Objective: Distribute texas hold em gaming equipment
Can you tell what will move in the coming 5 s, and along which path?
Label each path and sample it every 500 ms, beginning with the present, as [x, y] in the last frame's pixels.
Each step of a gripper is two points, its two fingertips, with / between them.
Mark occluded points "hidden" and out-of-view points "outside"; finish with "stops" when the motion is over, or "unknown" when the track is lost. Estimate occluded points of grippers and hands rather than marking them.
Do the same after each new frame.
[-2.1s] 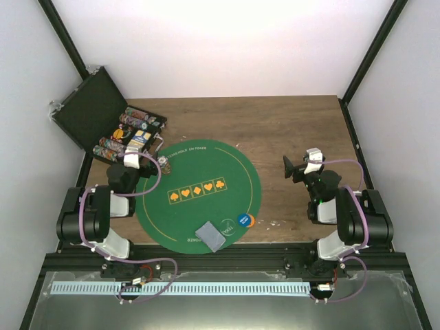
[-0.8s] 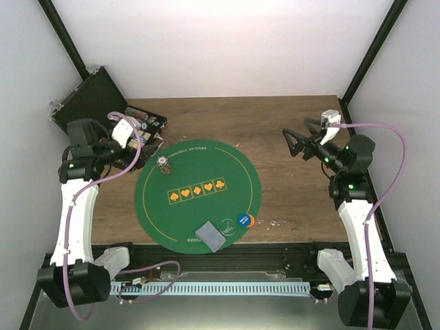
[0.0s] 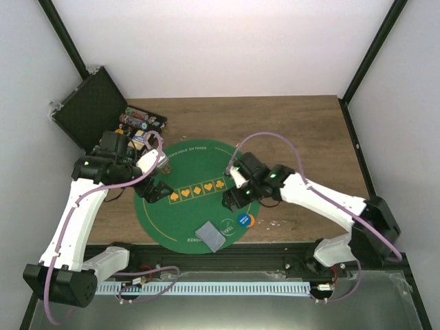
clear round dealer button: [228, 227] [228, 227] [228, 227] [228, 227] [228, 227] [218, 178] [210, 153] stops
left gripper: [155, 201]/[173, 190] [151, 209]/[170, 197] [151, 211]/[169, 199] [150, 212]/[168, 200] [149, 214]/[168, 202] [151, 209]/[169, 197] [152, 204]/[170, 191] stops
right gripper: [224, 204]/[233, 211] [222, 228]/[233, 234] [225, 228]/[230, 237] [226, 225]/[228, 234] [227, 224]/[229, 232] [217, 180]/[223, 187] [205, 151]/[213, 159] [202, 150]/[212, 160] [213, 169]/[224, 182] [232, 209]/[241, 223] [231, 215]/[239, 229]

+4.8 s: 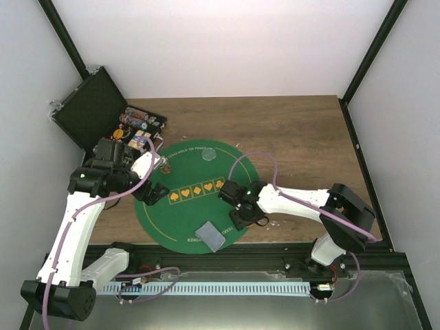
orange big blind button: [247, 221] [247, 221] [247, 221] [247, 221] [247, 221] [247, 221] [247, 221] [247, 221] [247, 221] hidden [268, 212]
right gripper: [231, 215]/[239, 230] [231, 215]/[239, 229] [232, 211]/[240, 225] [234, 199]/[241, 213] [235, 185]/[242, 198] [230, 188]/[239, 204] [234, 212]/[243, 227] [232, 214]/[240, 229] [234, 213]/[243, 228] [235, 214]/[244, 229] [238, 209]/[247, 225]

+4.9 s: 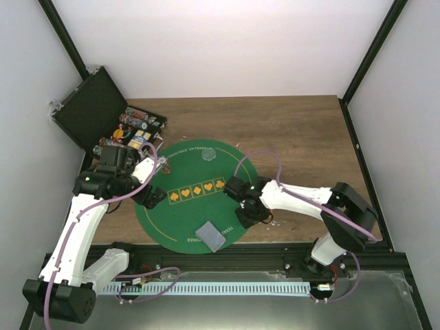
orange big blind button: [267, 212] [275, 208] [276, 207] [276, 207] [271, 214] [266, 230] [264, 236] [263, 241] [259, 233] hidden hidden
left gripper: [151, 208]/[166, 195] [151, 208]/[166, 195] [151, 207]/[166, 194] [151, 206]/[167, 192] [151, 206]/[167, 192] [151, 206]/[167, 192] [151, 206]/[167, 193] [151, 206]/[167, 193] [151, 207]/[167, 193] [144, 198]/[156, 182] [138, 188]/[145, 171]
right gripper: [236, 212]/[245, 228] [250, 188]/[254, 206] [259, 190]/[261, 206] [265, 195]/[267, 209] [260, 202]/[263, 216] [253, 218]/[258, 233] [250, 224]/[255, 239] [247, 230]/[253, 244] [243, 223]/[250, 239] [202, 218]/[211, 231] [168, 225]/[181, 236]

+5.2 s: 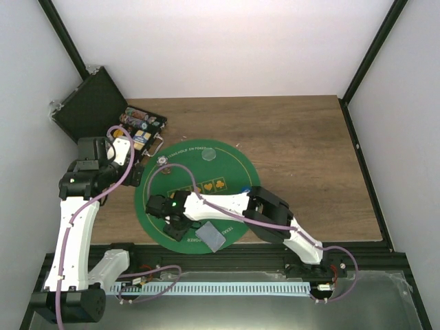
left gripper: [137, 186]/[143, 169] [138, 186]/[146, 168] [154, 177]/[163, 168] [161, 172]/[169, 163] [162, 171]/[169, 163] [161, 170]/[169, 163] [160, 167]/[168, 160] [160, 165]/[168, 158] [170, 172]/[180, 166] [205, 193]/[216, 189] [241, 212]/[253, 209]
right gripper: [166, 231]/[179, 241] [157, 232]/[173, 243] [200, 178]/[211, 191] [211, 176]/[222, 190] [212, 177]/[223, 191] [213, 178]/[224, 191] [215, 176]/[225, 190] [219, 172]/[229, 187] [239, 164]/[246, 180] [266, 160]/[271, 172] [270, 156]/[275, 169]

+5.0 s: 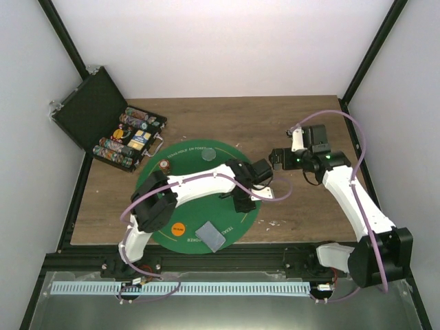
left gripper: [241, 212]/[253, 209] [247, 211]/[259, 206] [253, 209]/[266, 203] [253, 209]/[266, 202] [253, 210]/[267, 201] [255, 212]/[270, 202] [251, 209]/[268, 200] [217, 187]/[233, 179] [169, 163]/[178, 151] [167, 172]/[177, 161] [167, 175]/[176, 166]
right gripper: [269, 156]/[275, 169] [278, 153]/[281, 169] [285, 149]/[287, 168] [288, 149]/[289, 169] [289, 150]/[290, 170] [290, 148]/[290, 168] [292, 143]/[292, 163] [294, 138]/[294, 159] [291, 144]/[291, 164] stops

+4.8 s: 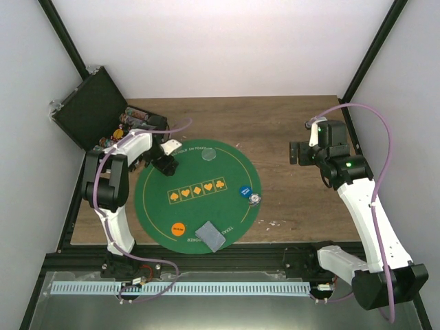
left gripper: [168, 175]/[177, 166] [166, 176]/[175, 167] [165, 176]/[173, 168] [159, 189]/[169, 183] [152, 209]/[162, 204] [150, 220]/[162, 215] [147, 228]/[162, 225] [147, 234]/[163, 229] [146, 228]/[165, 222] [157, 205]/[172, 195] [160, 198]/[174, 187]
right gripper: [290, 143]/[291, 164] [291, 144]/[291, 165] [291, 144]/[292, 166] [291, 145]/[292, 166] [291, 146]/[292, 167] [290, 146]/[291, 167] [290, 146]/[291, 167] [287, 148]/[290, 168] [271, 154]/[279, 171] [220, 218]/[233, 233] [200, 240]/[215, 255]

